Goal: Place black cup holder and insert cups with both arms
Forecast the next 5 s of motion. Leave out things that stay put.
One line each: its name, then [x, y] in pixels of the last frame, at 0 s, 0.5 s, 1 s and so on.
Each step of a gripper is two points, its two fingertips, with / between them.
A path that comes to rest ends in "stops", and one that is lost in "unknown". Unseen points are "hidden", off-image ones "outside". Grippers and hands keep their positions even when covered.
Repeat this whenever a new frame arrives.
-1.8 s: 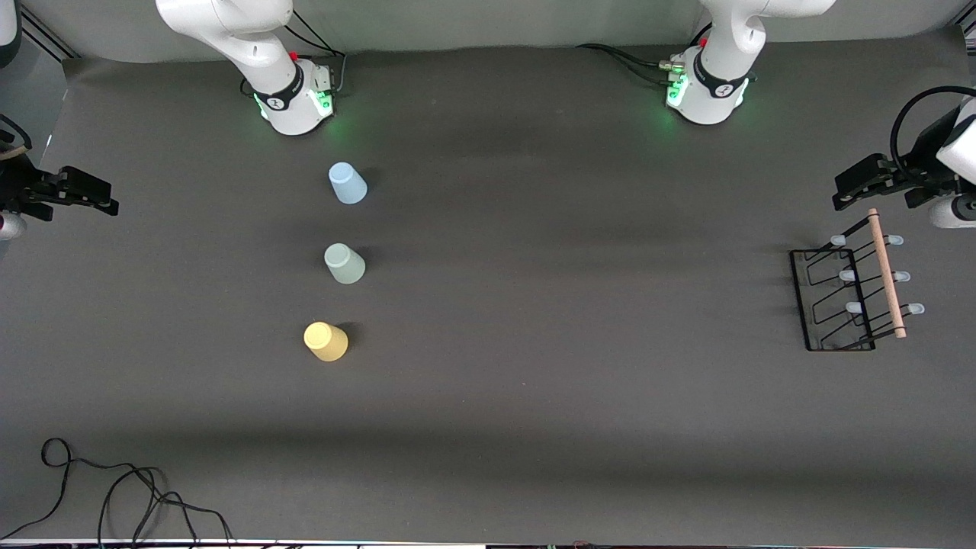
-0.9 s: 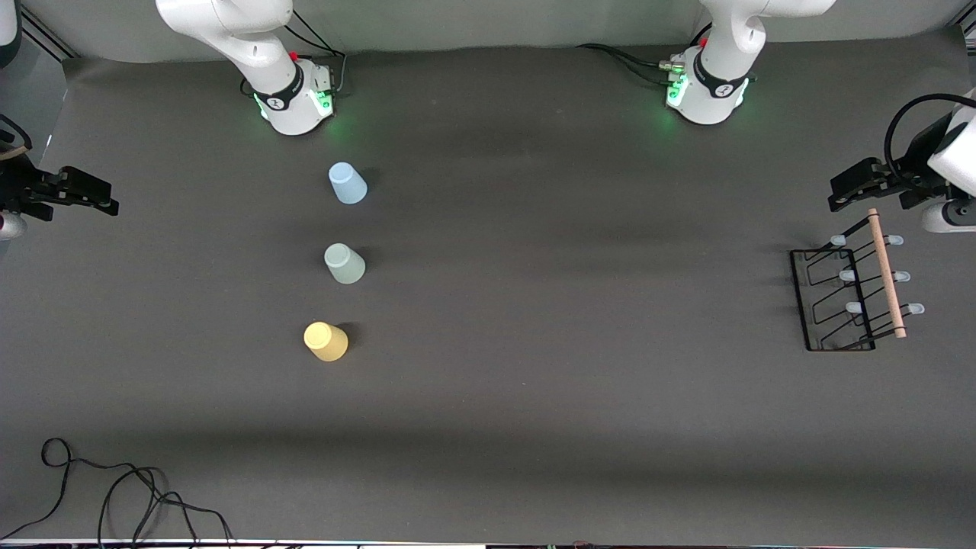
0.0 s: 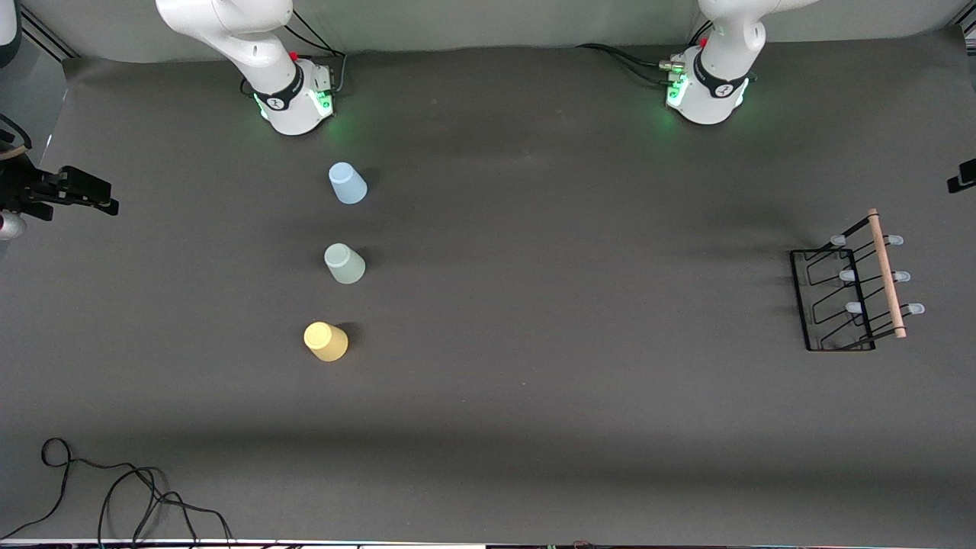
black wire cup holder with wooden handle: [854, 287] [854, 287] [854, 287] [854, 287] [854, 287] [868, 285] [921, 273] [860, 266] [697, 266] [592, 254] [488, 242]
robot's left gripper: [950, 187]/outside [928, 203]/outside [878, 229]/[929, 231] [862, 250]/[910, 252] [861, 259]/[891, 261] [874, 263]/[882, 263] [972, 231]/outside [960, 225]/[972, 225] [677, 220]/[688, 220] [470, 180]/[480, 181] [445, 186]/[454, 187]

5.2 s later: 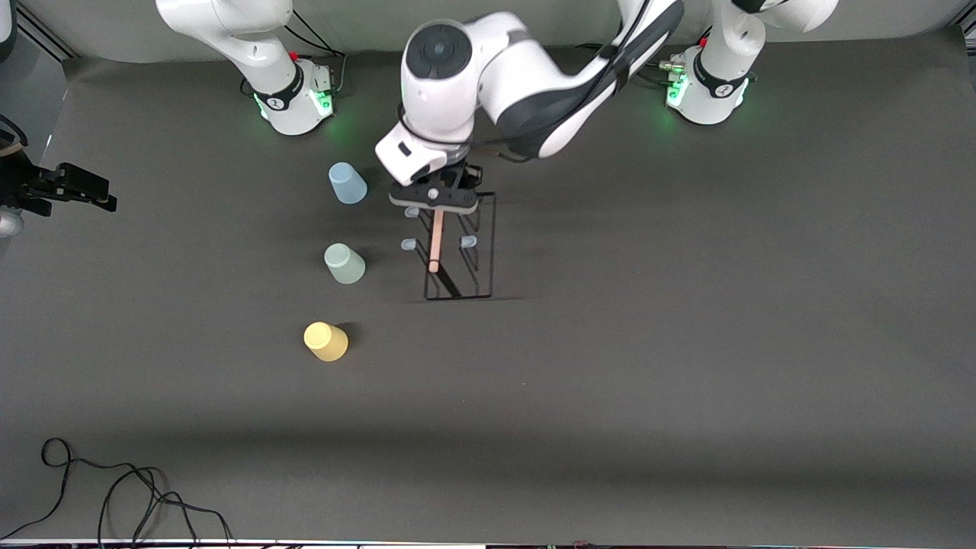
black wire cup holder with wooden handle: [453, 238] [447, 253] [444, 256] stops
robot's left gripper: [437, 196]/[446, 197] [433, 224]/[441, 225] [432, 226]/[440, 226] [430, 233]/[437, 234] [416, 234]/[447, 235] [481, 195]/[537, 188] [646, 158]/[712, 159] [773, 167]/[840, 163] [824, 174]/[889, 167] [832, 174]/[898, 171] [832, 177]/[897, 174]
robot's right gripper: [52, 210]/[112, 206] [52, 210]/[112, 206] [52, 210]/[112, 206] [52, 210]/[112, 206] [52, 210]/[112, 206] [48, 209]/[108, 206] [45, 209]/[105, 206] [57, 207]/[116, 207] [138, 206]/[193, 212] [234, 237]/[279, 246] [294, 256]/[332, 265]

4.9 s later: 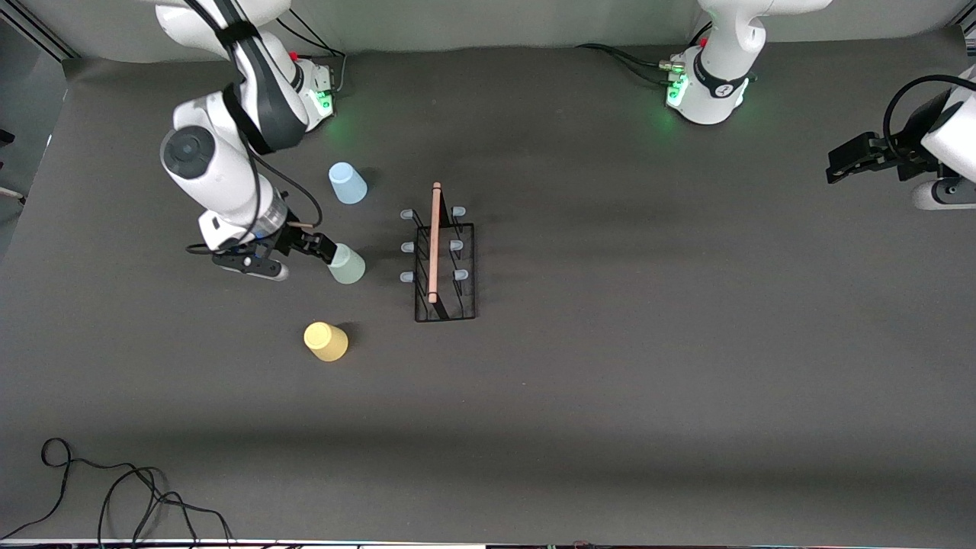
pale green cup: [345, 262] [341, 260] [338, 258] [335, 247] [369, 217] [394, 209] [403, 220] [412, 227] stops
robot's right gripper: [289, 252]/[328, 260] [313, 261]/[348, 270] [326, 260]/[355, 267] [311, 241]/[338, 248] [339, 202]/[368, 212] [378, 201]/[406, 212] [392, 208]/[419, 218] [385, 206]/[422, 220] [326, 234]/[368, 246] [284, 297]/[324, 307] [302, 327]/[340, 337]

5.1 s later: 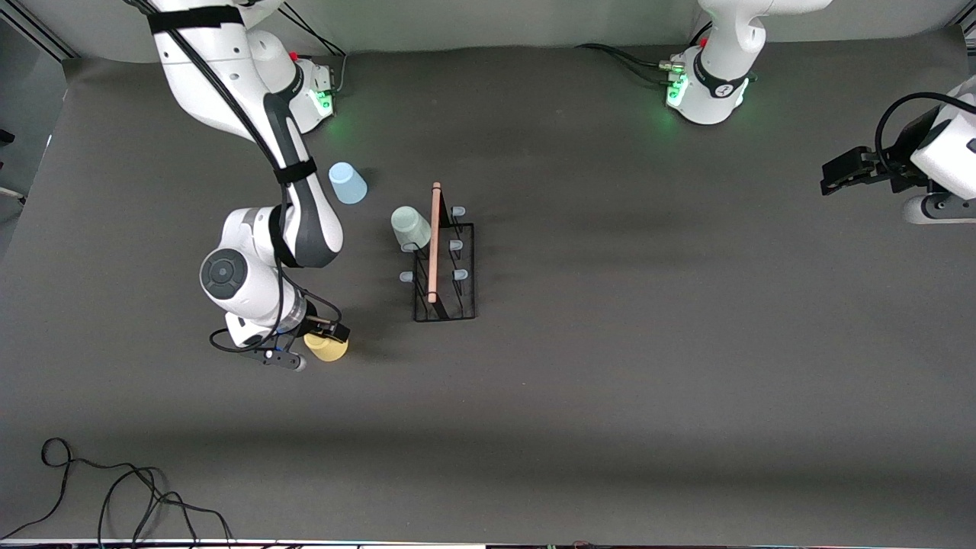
yellow cup: [325, 342] [324, 341] [348, 311] [377, 285] [398, 278] [405, 282] stops
robot's right gripper: [302, 329]/[340, 338] [306, 335]/[333, 341] [313, 311]/[339, 318] [369, 270]/[395, 280] [380, 265]/[407, 276] [379, 266]/[408, 278] [373, 264]/[410, 280] [304, 264]/[348, 279] [147, 218]/[198, 226] [68, 210]/[129, 210] [71, 213]/[132, 213]

